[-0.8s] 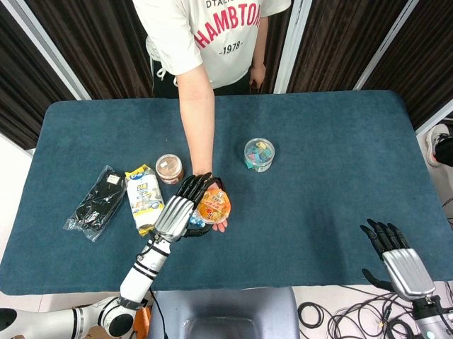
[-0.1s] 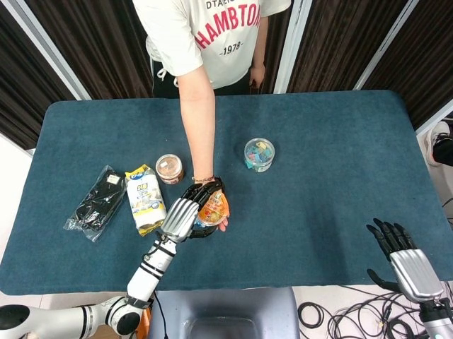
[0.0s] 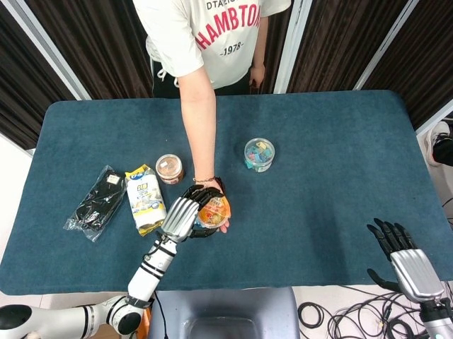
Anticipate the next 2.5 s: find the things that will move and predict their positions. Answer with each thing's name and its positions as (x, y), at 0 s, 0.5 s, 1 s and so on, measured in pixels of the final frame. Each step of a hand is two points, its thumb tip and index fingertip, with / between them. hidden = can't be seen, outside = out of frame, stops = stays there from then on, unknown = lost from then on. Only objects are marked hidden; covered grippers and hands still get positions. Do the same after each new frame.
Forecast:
orange jelly cup: (213, 210) (207, 209) (159, 232) (128, 244) (125, 242) (125, 242)
left robot hand: (217, 229)/(223, 194) (206, 229)/(216, 196) (159, 252)/(168, 221) (132, 266)/(136, 231) (111, 273)/(107, 228) (76, 280)/(70, 233)
right robot hand: (368, 270)/(367, 225) (367, 269)/(365, 225) (363, 271)/(360, 228) (362, 273)/(358, 229) (364, 272)/(361, 229) (365, 272)/(363, 228)
human hand (with bracelet) on the left: (190, 216)/(219, 231) (183, 218)/(212, 235) (181, 214)/(213, 230) (178, 212)/(212, 227) stops

